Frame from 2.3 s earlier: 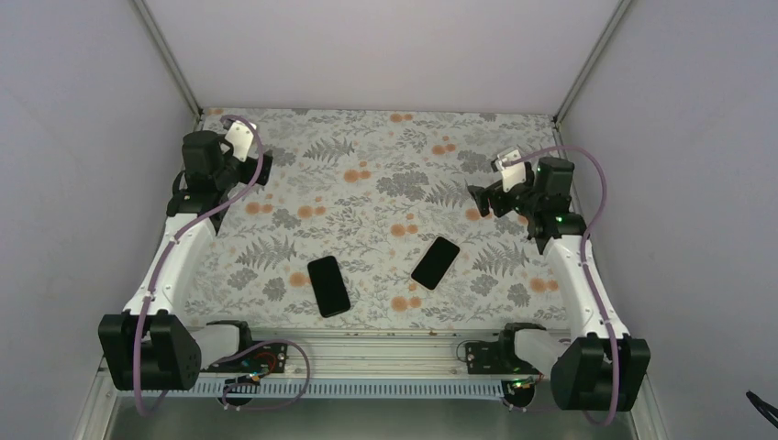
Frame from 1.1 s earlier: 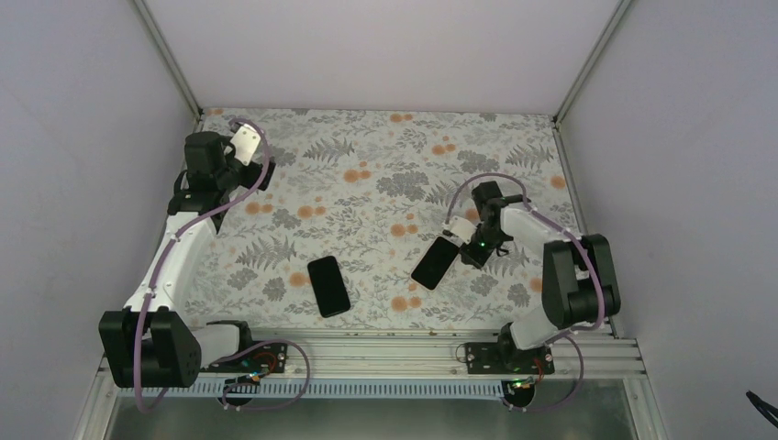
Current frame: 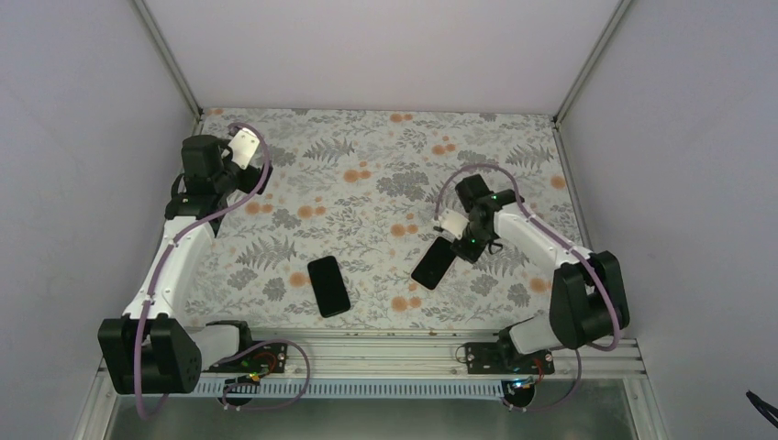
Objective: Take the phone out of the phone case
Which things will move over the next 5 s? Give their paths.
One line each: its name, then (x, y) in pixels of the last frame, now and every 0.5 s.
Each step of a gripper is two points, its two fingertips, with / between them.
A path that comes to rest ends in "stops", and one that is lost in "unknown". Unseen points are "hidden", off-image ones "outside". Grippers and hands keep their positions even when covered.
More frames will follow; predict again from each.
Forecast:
blue-edged phone: (435, 263) (433, 259) (426, 259) (423, 264) (424, 267) (424, 267) (424, 267) (421, 244) (417, 216) (404, 195) (392, 181)
beige phone case: (435, 263) (433, 259) (426, 259) (423, 264) (424, 267) (424, 267) (424, 267) (421, 244) (417, 216) (404, 195) (392, 181)
robot's left gripper: (230, 142)/(269, 162) (233, 148)/(271, 168) (225, 153)/(264, 172) (222, 160)/(261, 179) (228, 157)/(265, 176) (227, 154)/(265, 173) (226, 153)/(265, 172) (234, 156)/(270, 175) (297, 137)/(320, 154) (339, 165)/(354, 170) (359, 169)/(373, 171)
robot's right gripper: (461, 253)/(462, 253) (458, 267)/(458, 266) (421, 228)/(421, 227) (405, 250)/(411, 235) (430, 276)/(428, 238) (432, 281)/(424, 246) (435, 279)/(427, 246) (433, 269)/(427, 246) (421, 235)/(424, 208) (409, 198)/(417, 171) (396, 192)/(405, 166)

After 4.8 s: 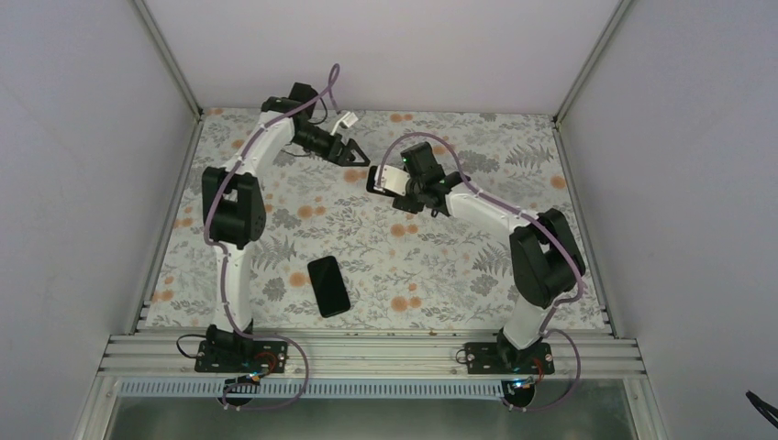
blue-edged phone: (395, 185) (387, 176) (384, 171) (387, 171) (390, 180) (394, 189) (396, 191) stops
beige phone case: (395, 185) (387, 176) (384, 171) (387, 171) (390, 179) (394, 188) (396, 189) stops
robot's left gripper: (354, 160)/(368, 164) (363, 170)/(377, 171) (371, 175)/(379, 176) (375, 175)/(377, 175) (367, 172)/(368, 175) (374, 191)/(375, 195) (375, 190)/(376, 194) (380, 194)/(380, 198) stops
robot's right gripper: (399, 198)/(407, 172) (390, 189)/(399, 163) (388, 184)/(398, 159) (390, 186)/(400, 160) (427, 181)/(448, 147) (438, 197)/(448, 173) (434, 199)/(440, 180) (431, 186)/(436, 169) (429, 193)/(434, 177) stops

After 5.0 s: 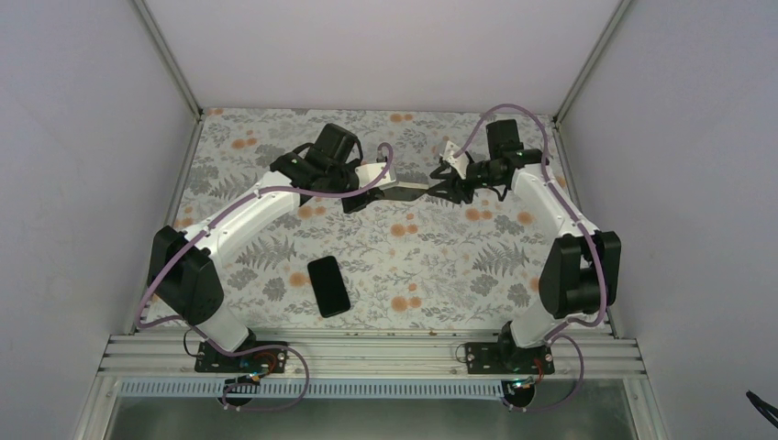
blue-edged phone: (400, 191) (398, 187) (401, 190) (410, 205) stops
beige phone case: (400, 190) (398, 185) (401, 189) (410, 204) stops
robot's left gripper: (382, 192)/(382, 196) (380, 190)/(381, 193) (380, 187)/(381, 191) (391, 204)/(391, 208) stops
robot's right gripper: (428, 191)/(432, 177) (428, 186)/(432, 172) (429, 180)/(432, 167) (431, 168)/(435, 153) (443, 201)/(448, 179) (441, 207)/(445, 187) (439, 204)/(444, 186) (437, 193)/(442, 175) (442, 210)/(447, 190) (441, 209)/(445, 191) (440, 204)/(444, 186)

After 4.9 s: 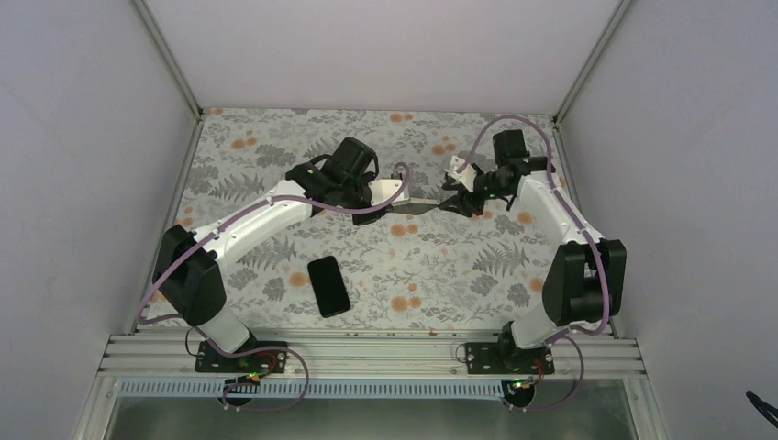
blue-edged phone: (410, 205) (406, 201) (403, 204) (397, 215) (383, 227) (377, 228) (375, 218) (384, 180) (400, 117) (407, 93) (401, 92)
beige phone case: (410, 204) (406, 200) (403, 202) (397, 213) (383, 226) (377, 227) (375, 216) (386, 180) (401, 117) (408, 93) (403, 92)
robot's left gripper: (391, 206)/(391, 210) (390, 202)/(391, 206) (385, 204)/(386, 208) (380, 214)/(381, 218) (366, 227)/(367, 231) (361, 227)/(362, 231) (362, 204)/(366, 221) (363, 127)/(383, 169) (379, 110)/(404, 150) (388, 112)/(415, 145) (382, 111)/(412, 141)
robot's right gripper: (440, 206)/(445, 188) (437, 195)/(442, 178) (426, 191)/(431, 174) (412, 209)/(411, 191) (392, 228)/(387, 211) (386, 229)/(381, 215) (384, 221)/(384, 219) (395, 186)/(396, 185) (412, 128)/(413, 127) (414, 111)/(415, 111) (410, 112)/(411, 112)

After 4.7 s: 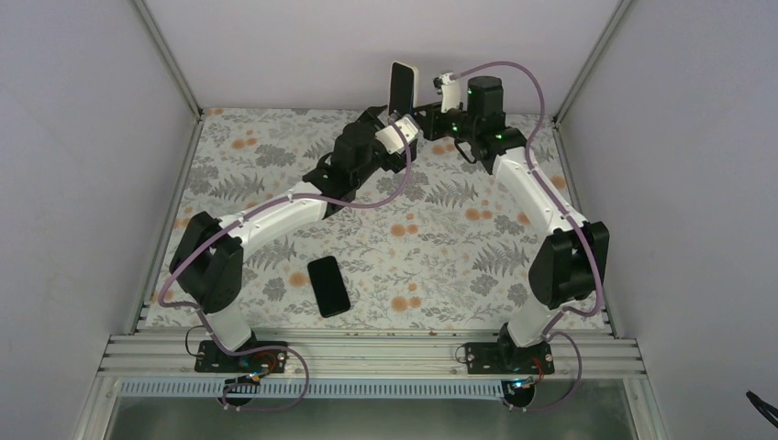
blue-edged phone: (402, 92) (400, 92) (397, 91) (393, 88) (392, 86) (386, 82) (383, 80) (379, 90) (342, 121) (301, 188) (283, 225)
beige phone case: (404, 92) (402, 92) (399, 91) (396, 88) (394, 86) (389, 82) (387, 80) (404, 92) (431, 132) (427, 199) (426, 232)
robot's left gripper: (387, 108)/(416, 140) (378, 114)/(408, 142) (371, 107)/(404, 132) (367, 107)/(398, 126) (363, 105)/(395, 113) (370, 104)/(387, 106) (378, 102)/(382, 103) (377, 108)/(380, 110) (334, 134)/(336, 136) (286, 211)/(287, 213) (281, 237)/(282, 243)
robot's right gripper: (411, 112)/(412, 111) (409, 113)/(410, 112) (406, 110)/(407, 110) (400, 108)/(401, 107) (397, 105)/(397, 105) (387, 102)/(388, 102) (386, 101)/(387, 100) (405, 108)/(406, 107) (447, 142)/(448, 142) (440, 228)/(440, 227) (442, 234)/(443, 234)

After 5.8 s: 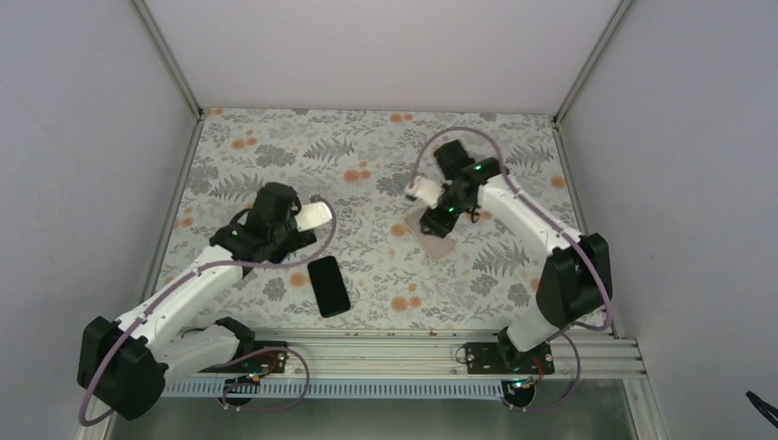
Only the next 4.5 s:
black phone: (328, 286) (328, 286) (328, 286) (330, 278) (333, 266) (338, 260) (342, 254) stops
robot's left gripper: (295, 194)/(310, 227) (263, 148)/(291, 175) (261, 152)/(289, 178) (260, 151)/(289, 176) (258, 151)/(288, 175) (258, 153)/(289, 177) (250, 149)/(283, 174) (247, 156)/(280, 180) (245, 158)/(277, 180) (251, 164)/(280, 188)
robot's right gripper: (423, 232)/(433, 213) (350, 321)/(340, 297) (329, 338)/(318, 318) (326, 327)/(317, 308) (347, 296)/(343, 280) (361, 278)/(354, 242) (369, 270)/(353, 238) (367, 262)/(346, 234) (363, 256)/(341, 229) (366, 257)/(345, 234)

